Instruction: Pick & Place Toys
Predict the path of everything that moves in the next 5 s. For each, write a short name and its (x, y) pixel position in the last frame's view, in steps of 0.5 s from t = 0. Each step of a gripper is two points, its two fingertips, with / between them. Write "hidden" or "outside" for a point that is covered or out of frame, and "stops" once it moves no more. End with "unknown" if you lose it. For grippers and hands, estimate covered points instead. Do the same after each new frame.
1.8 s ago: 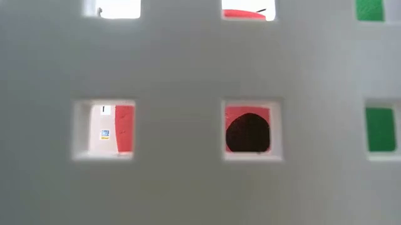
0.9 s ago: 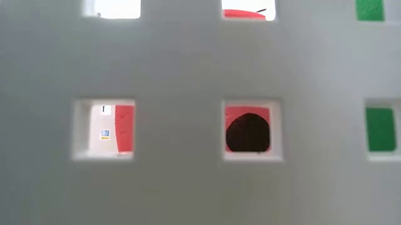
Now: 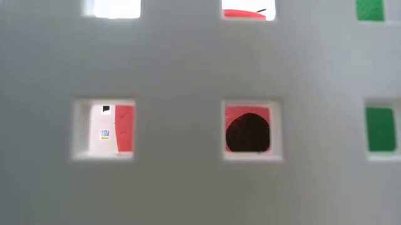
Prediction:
black robot gripper: (104, 122)/(119, 122) (102, 122)/(116, 122) (102, 106)/(116, 106) (107, 82)/(121, 82) (111, 57)/(126, 57) (113, 46)/(128, 46) (113, 44)/(128, 44) (107, 55)/(122, 55) (100, 83)/(116, 83) (95, 109)/(112, 109) (96, 120)/(113, 120)

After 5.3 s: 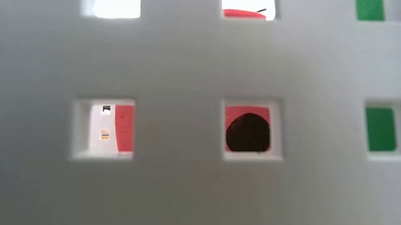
black robot gripper: (97, 127)/(114, 127) (96, 129)/(115, 129) (89, 112)/(120, 112) (92, 88)/(123, 88) (94, 68)/(125, 68) (94, 66)/(125, 66) (86, 58)/(117, 58) outside outside outside outside

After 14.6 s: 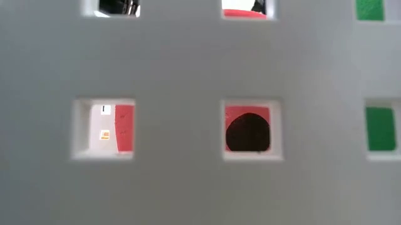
black robot gripper: outside outside outside (191, 41)/(216, 41) (193, 48)/(218, 48) (194, 58)/(222, 58) (187, 59)/(230, 59) (185, 56)/(232, 56) (178, 51)/(224, 51) (139, 41)/(182, 41) (94, 41)/(135, 41)

